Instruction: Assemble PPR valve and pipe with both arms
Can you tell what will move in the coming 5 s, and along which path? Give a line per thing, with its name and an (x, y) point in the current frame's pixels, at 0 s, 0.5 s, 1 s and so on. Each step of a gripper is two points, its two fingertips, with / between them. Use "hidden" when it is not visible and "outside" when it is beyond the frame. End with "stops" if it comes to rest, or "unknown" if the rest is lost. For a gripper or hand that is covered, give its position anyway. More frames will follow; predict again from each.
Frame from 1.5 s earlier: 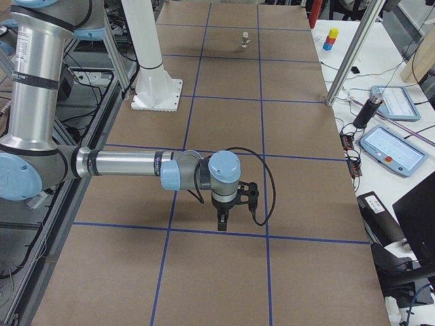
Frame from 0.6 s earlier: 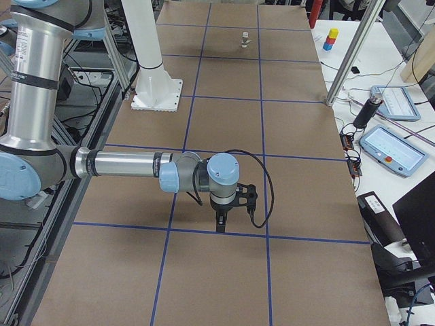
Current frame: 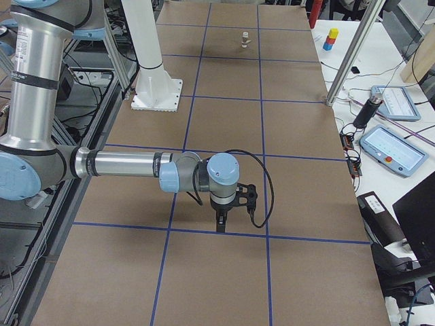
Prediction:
white PPR valve: (245, 39) (245, 39) (245, 39) (245, 39) (245, 39) (245, 39) (245, 39) (245, 39) (245, 44) (244, 52) (244, 61)
robot's left gripper: outside outside (253, 7)/(249, 11) (249, 19)/(246, 25) (246, 28)/(243, 35) (245, 32)/(241, 39) (246, 36)/(242, 42) (245, 37)/(243, 43) (244, 38)/(243, 41) (248, 39)/(247, 43) (246, 52)/(246, 56)

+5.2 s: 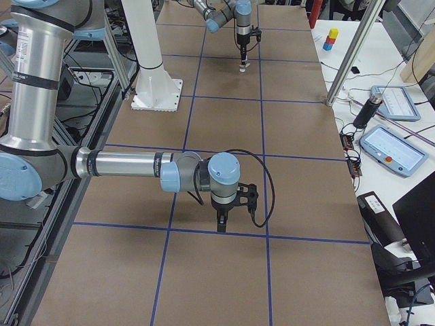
white PPR valve: (243, 65) (243, 74) (242, 83) (242, 93) stops
robot's left gripper: (243, 61)/(243, 65) (242, 79)/(243, 83) (243, 88)/(244, 92) (240, 90)/(242, 95) (240, 86)/(242, 95) (242, 70)/(243, 79) (245, 36)/(242, 44) (254, 9)/(249, 16) outside outside outside
robot's right gripper: (223, 203)/(222, 227) (223, 203)/(222, 227) (223, 203)/(222, 227) (223, 204)/(222, 227) (223, 204)/(222, 227) (224, 203)/(223, 226) (230, 197)/(232, 220) (235, 177)/(240, 199) (237, 165)/(245, 185) (235, 163)/(243, 183) (227, 162)/(233, 181)

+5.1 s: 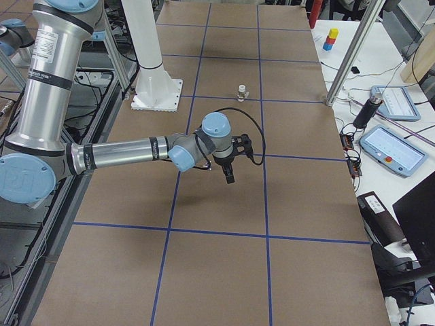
small metal pipe fitting: (207, 166) (207, 166) (207, 166) (207, 166) (207, 166) (208, 165) (212, 162) (219, 150) (231, 122) (244, 94) (241, 85)
robot's right gripper: (225, 161)/(230, 180) (219, 160)/(223, 176) (214, 155)/(216, 170) (210, 155)/(212, 168) (209, 157)/(211, 168) (208, 160)/(210, 168) (210, 160)/(211, 165) (224, 147)/(224, 152) (241, 114)/(242, 118) (245, 89)/(245, 93) (242, 79)/(241, 82)

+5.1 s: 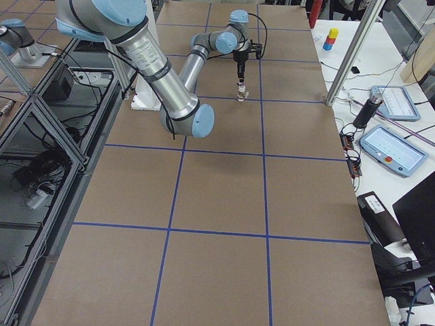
robot's right gripper: (242, 77)/(241, 81) (243, 76)/(243, 79) (244, 77)/(244, 80) (243, 78)/(243, 81) (242, 78)/(242, 81) (242, 79)/(242, 82) (242, 81)/(242, 84) (242, 82)/(242, 85) (242, 81)/(241, 87) (246, 75)/(246, 84) (261, 76)/(263, 88)

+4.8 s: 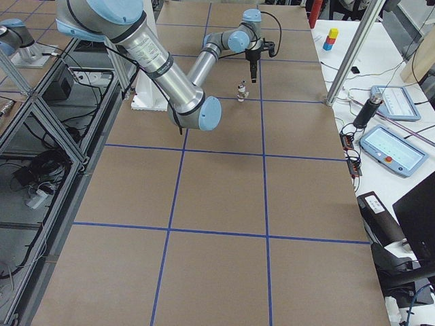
robot's right gripper: (256, 73)/(256, 83) (266, 92)/(270, 105) (268, 127)/(277, 143) (247, 180)/(255, 200) (228, 203)/(231, 226) (224, 204)/(226, 228) (226, 202)/(227, 226) stops

